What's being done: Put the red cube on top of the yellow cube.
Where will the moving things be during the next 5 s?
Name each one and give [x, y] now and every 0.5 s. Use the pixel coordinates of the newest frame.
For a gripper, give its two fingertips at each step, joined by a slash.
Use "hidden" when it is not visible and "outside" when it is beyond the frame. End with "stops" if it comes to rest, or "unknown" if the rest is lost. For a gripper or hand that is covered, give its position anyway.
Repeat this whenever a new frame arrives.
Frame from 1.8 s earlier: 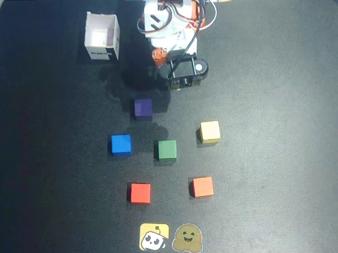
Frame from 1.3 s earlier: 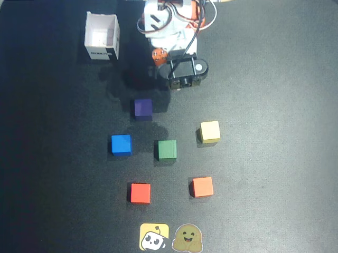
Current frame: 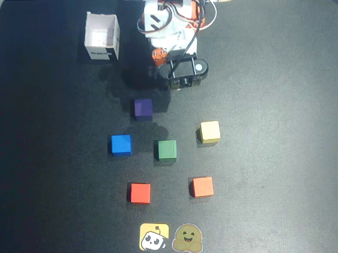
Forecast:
gripper: [175, 87]/[175, 87] [175, 87]/[175, 87] [175, 87]/[175, 87] [175, 87]/[175, 87] [174, 88]/[174, 88] [165, 113]/[164, 113] [152, 162]/[151, 162] [147, 178]/[136, 177] [150, 181]/[133, 177] [153, 185]/[136, 182] [155, 192]/[138, 189]

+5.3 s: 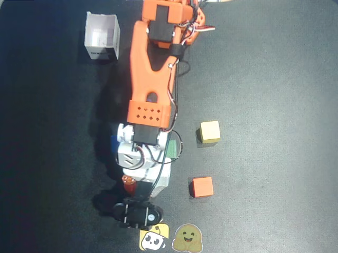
red cube: [140, 194] [140, 190] [171, 156] [201, 135] [208, 128] [209, 128] stops
gripper: [152, 194]/[141, 191] [152, 186]/[141, 183] [181, 156]/[169, 155] [214, 132]/[202, 133] [215, 125]/[204, 126] [218, 125]/[207, 127] [216, 122]/[205, 124] [216, 121]/[204, 123] [217, 121]/[200, 123] [222, 119]/[202, 121] [196, 113]/[191, 113]

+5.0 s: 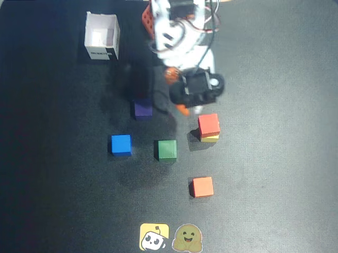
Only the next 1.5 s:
gripper: [196, 113]/[191, 113] [177, 95]/[177, 95] [170, 95]/[170, 95] [170, 87]/[169, 87]

